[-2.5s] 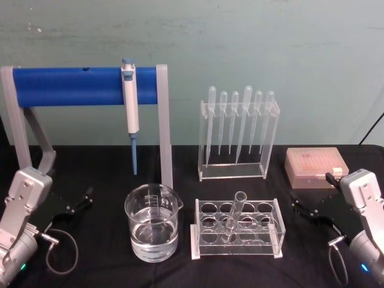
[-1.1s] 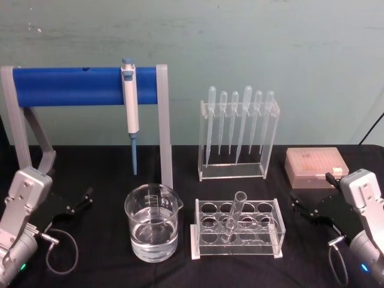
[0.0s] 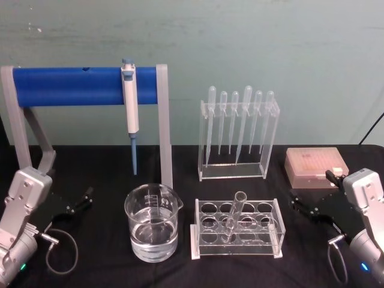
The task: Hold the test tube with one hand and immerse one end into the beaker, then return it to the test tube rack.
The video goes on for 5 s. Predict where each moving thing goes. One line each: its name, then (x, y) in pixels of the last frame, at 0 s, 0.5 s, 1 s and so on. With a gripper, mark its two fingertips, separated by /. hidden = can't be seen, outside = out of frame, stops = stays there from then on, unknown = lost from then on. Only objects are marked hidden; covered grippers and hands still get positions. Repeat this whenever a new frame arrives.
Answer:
glass test tube: (234, 217) (234, 217) (234, 217) (234, 217) (234, 217) (234, 217) (234, 217) (234, 217) (234, 217) (234, 217) (237, 204)
robot's right gripper: (293, 193)/(327, 175) (291, 211)/(322, 187) (284, 219)/(312, 191) (256, 235)/(279, 200) (237, 235)/(258, 199) (221, 225)/(243, 192) (217, 225)/(239, 191) (217, 224)/(239, 190) (221, 217)/(235, 196) (227, 211)/(232, 202) (231, 198)/(237, 190)

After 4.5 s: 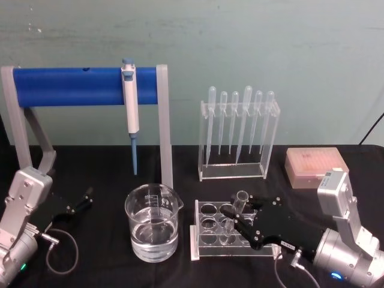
glass test tube: (234, 217) (237, 204) (240, 187) (241, 173) (238, 163) (215, 152) (181, 151) (158, 172) (158, 190) (158, 197) (158, 198)
robot's right gripper: (227, 211)/(232, 202) (231, 198)/(237, 190) (233, 175)/(239, 168) (236, 157)/(242, 150) (234, 152)/(241, 145) (210, 134)/(216, 127) (162, 135)/(168, 127) (150, 158)/(155, 150) (149, 178)/(154, 170) (150, 186)/(155, 179) (149, 189)/(154, 182)

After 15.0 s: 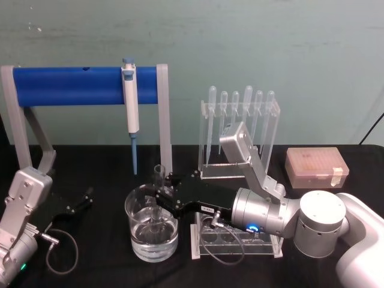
glass test tube: (157, 200) (157, 199) (155, 190) (158, 169) (182, 156) (227, 172) (245, 184) (244, 185) (238, 188) (237, 193) (237, 198)
robot's right gripper: (149, 190)/(154, 182) (149, 190)/(154, 182) (146, 178)/(151, 170) (150, 153)/(155, 146) (171, 135)/(177, 127) (221, 156)/(227, 148) (239, 170)/(245, 163) (238, 171)/(244, 164) (232, 175)/(238, 169) (230, 180)/(236, 173) (231, 186)/(237, 180)

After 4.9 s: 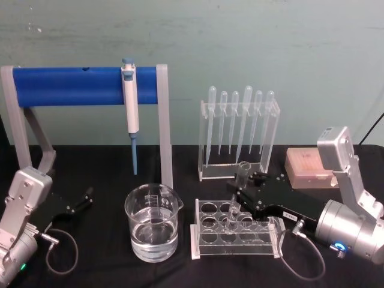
glass test tube: (237, 197) (236, 203) (234, 204) (233, 205) (237, 208) (237, 214) stops
robot's right gripper: (230, 186)/(236, 179) (230, 190)/(235, 183) (227, 191)/(233, 185) (226, 192)/(231, 185) (222, 194)/(233, 182) (217, 201)/(239, 176) (213, 194)/(238, 166) (217, 179)/(245, 148) (258, 154)/(292, 134) (284, 171)/(319, 161) (289, 181)/(324, 173)

